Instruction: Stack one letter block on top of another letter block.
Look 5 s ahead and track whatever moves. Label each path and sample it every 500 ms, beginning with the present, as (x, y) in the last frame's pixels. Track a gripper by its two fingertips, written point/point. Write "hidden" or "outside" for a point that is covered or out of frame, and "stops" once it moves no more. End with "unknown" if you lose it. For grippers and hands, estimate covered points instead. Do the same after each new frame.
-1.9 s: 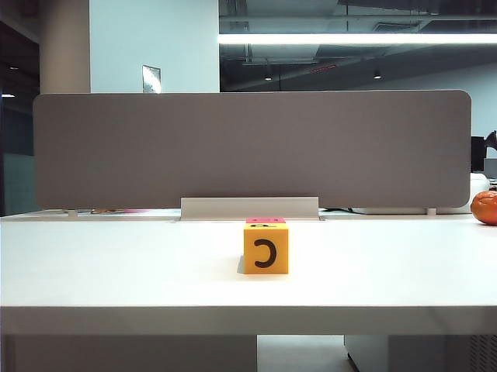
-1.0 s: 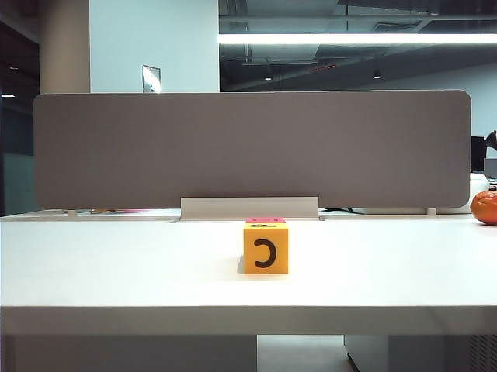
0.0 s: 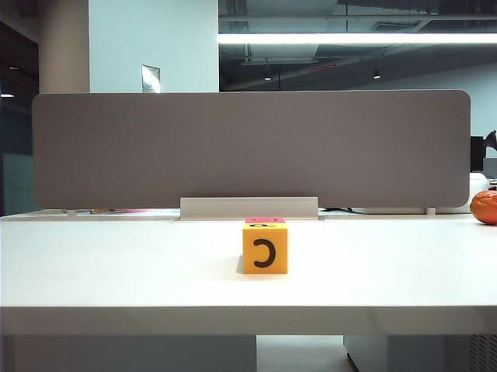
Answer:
yellow letter block: (266, 248) (266, 248) (266, 248) (266, 248) (266, 248) (266, 248) (268, 248) (275, 246) (275, 246) (281, 237) (290, 209)
robot's left gripper: outside outside (70, 59)/(71, 58) (175, 120)/(193, 115) (234, 201)/(258, 196) (216, 230)/(282, 214) (239, 227)/(308, 212) (235, 235)/(304, 225) (241, 246)/(310, 233) (262, 238)/(292, 232) (276, 200)/(305, 191)

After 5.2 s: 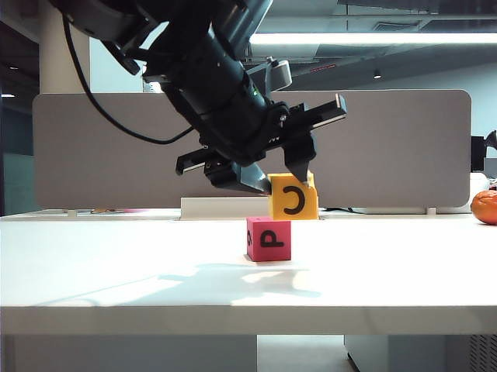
yellow letter block: (293, 196) (275, 180) (250, 178) (251, 182) (256, 194) (257, 198) (255, 193) (257, 195) (265, 198) (271, 199) (284, 196)
pink letter block: (269, 239) (269, 239) (269, 239) (268, 239) (266, 239) (265, 239) (263, 239) (271, 237) (278, 239) (284, 239) (294, 239)
robot's left gripper: (275, 191)/(305, 184) (261, 173)/(288, 166) (236, 173)/(261, 166) (244, 177)/(268, 170) (248, 195)/(272, 189) (242, 196)/(279, 187) (241, 179)/(284, 168) (238, 194)/(281, 183) (245, 193)/(288, 182) (253, 194)/(295, 181) (269, 189)/(311, 172)

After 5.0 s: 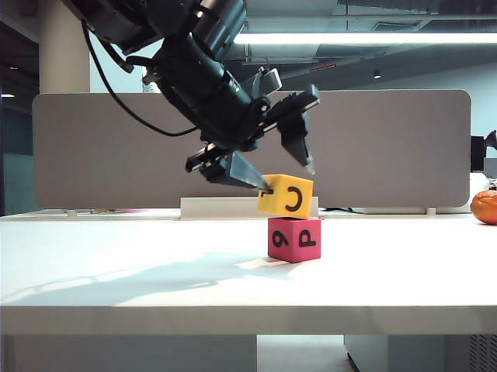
robot's left gripper: (270, 188)/(312, 171) (276, 187)/(318, 168) (272, 195)/(315, 177) (253, 179)/(297, 164) (181, 120)/(190, 120) (122, 83)/(124, 83) (53, 51)/(55, 51) outside outside outside outside

